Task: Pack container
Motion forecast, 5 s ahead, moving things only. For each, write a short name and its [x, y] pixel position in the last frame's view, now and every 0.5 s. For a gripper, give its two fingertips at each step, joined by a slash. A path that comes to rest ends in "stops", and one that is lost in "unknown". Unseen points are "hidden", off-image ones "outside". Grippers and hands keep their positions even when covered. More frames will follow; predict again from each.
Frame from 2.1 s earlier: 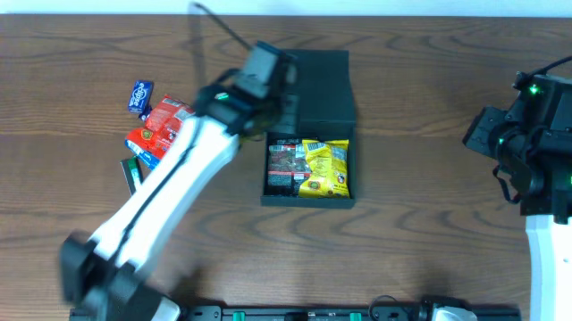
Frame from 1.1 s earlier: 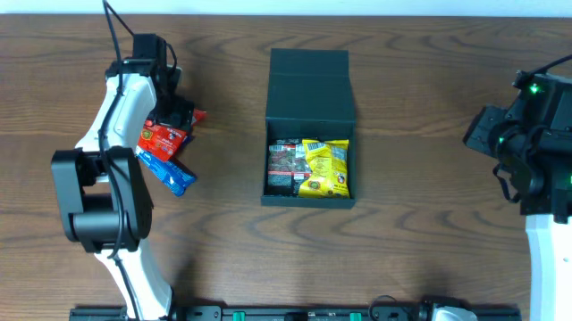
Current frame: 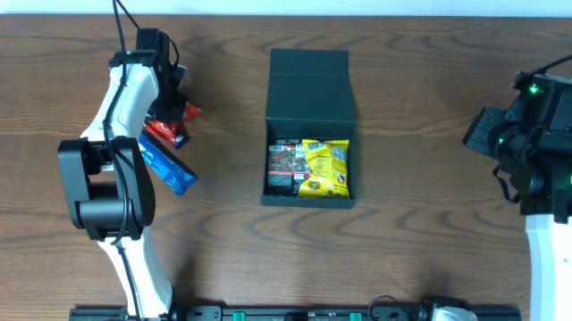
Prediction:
red snack bag: [168, 116] [208, 128] [248, 140] [288, 152] [289, 159] [290, 166] stops
robot's left gripper: [163, 113]/[165, 113] [186, 78]/[188, 78] [292, 126]/[294, 126] [287, 147]/[290, 147] [292, 157]/[295, 157] [276, 161]/[309, 152] [299, 139]/[300, 139] [300, 163]/[301, 163] [294, 144]/[295, 144] [281, 179]/[282, 179] [281, 187]/[282, 187]
robot's right gripper: [486, 121]/[486, 121] [487, 120]/[487, 120] [492, 140]/[492, 140] stops

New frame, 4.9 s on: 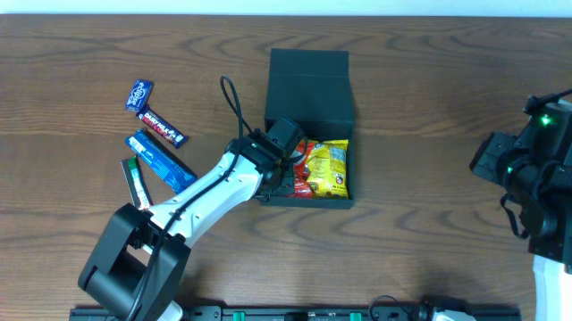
long blue snack packet: [161, 162] [161, 162] [161, 162] [161, 162] [161, 162] [161, 162] [161, 162] [161, 162] [162, 161] [165, 140] [260, 127]
robot's left gripper: [281, 186]/[281, 186] [289, 162]/[290, 162] [177, 151]/[178, 150] [154, 187]/[174, 161] [152, 185]/[172, 156] [156, 176]/[176, 151] [159, 178]/[178, 155] [165, 174]/[179, 159] [167, 177]/[179, 165] [153, 147]/[167, 136] [273, 126]/[291, 129]
robot's right gripper: [495, 144]/[495, 144] [495, 144]/[495, 144] [496, 139]/[496, 139] [494, 140]/[497, 141] [493, 144]/[496, 145] [490, 142]/[493, 144] [490, 142]/[493, 144] [490, 142]/[493, 143] [491, 138]/[495, 140] [493, 133]/[496, 134] [504, 143]/[508, 145]

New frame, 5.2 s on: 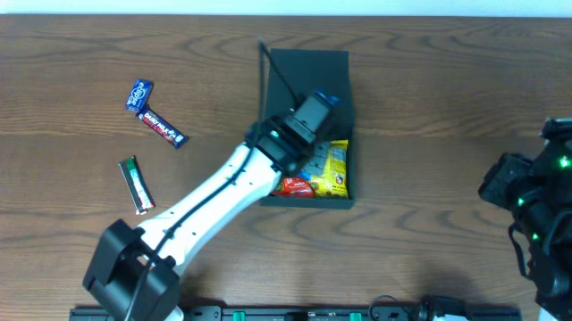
long blue snack packet: [319, 134] [337, 152] [335, 162] [337, 165] [338, 165] [339, 165] [339, 165] hidden [339, 165] stops
robot's left gripper: [303, 147]/[321, 151] [330, 163]/[347, 165] [332, 171]/[349, 170] [335, 175]/[351, 173] [335, 176]/[355, 174] [334, 171]/[366, 170] [342, 178]/[343, 178] [345, 189]/[345, 189] [339, 188]/[340, 189] stops
robot's right gripper: [504, 156]/[508, 158] [501, 164]/[505, 165] [501, 164]/[506, 166] stops

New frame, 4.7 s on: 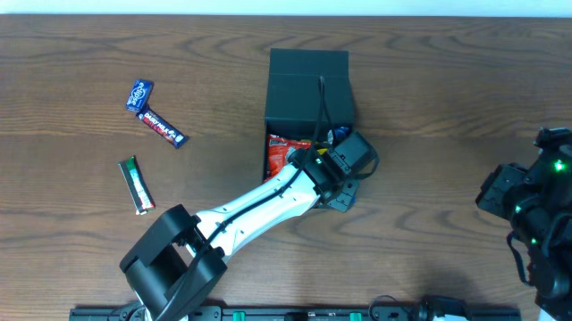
robot's left gripper: [341, 190]/[342, 190] [340, 194]/[341, 194] [353, 176]/[353, 177] [357, 183]/[357, 184] [352, 191]/[353, 191] [346, 185]/[347, 186] [219, 95]/[228, 94] [175, 110]/[186, 102] [174, 126]/[182, 115] [158, 129]/[165, 117] [165, 133]/[171, 121]
robot's right gripper: [500, 168]/[504, 170] [500, 168]/[504, 170] [500, 168]/[504, 170] [500, 168]/[504, 170] [499, 168]/[504, 170] [500, 168]/[504, 170] [499, 156]/[504, 158] [487, 119]/[493, 121] [454, 104]/[482, 114] [419, 98]/[463, 112] [409, 102]/[450, 115]

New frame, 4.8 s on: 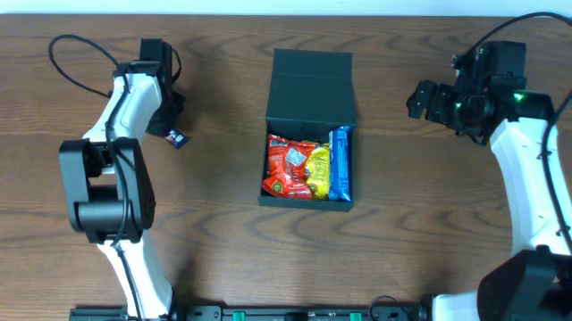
Dairy Milk chocolate bar: [162, 128] [162, 128] [161, 127] [161, 127] [184, 120] [244, 103] [306, 121] [318, 154] [319, 170] stops
robot's left gripper: [161, 127]/[167, 116] [164, 133]/[171, 120] [161, 134]/[167, 122] [162, 133]/[167, 124] [164, 132]/[169, 125] [205, 87]/[214, 82] [309, 119]/[320, 119] [315, 153]/[326, 154] [321, 171]/[331, 171] [319, 168]/[341, 169] [187, 62]/[222, 56]

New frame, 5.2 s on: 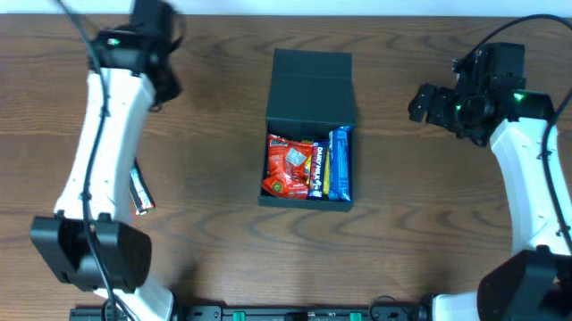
thin green and white bar: [137, 185] [137, 185] [137, 185] [137, 185] [137, 185] [138, 184] [201, 149] [280, 106] [305, 149] [305, 158] [305, 163]
robot's left gripper: [136, 102]/[156, 93] [143, 180]/[162, 168] [123, 195]/[142, 172] [125, 188]/[143, 170] [126, 185]/[143, 172] [132, 184]/[141, 178] [143, 122]/[151, 118] [274, 98]/[283, 99] [306, 141]/[315, 143] [305, 153]/[313, 154] [299, 156]/[323, 158]

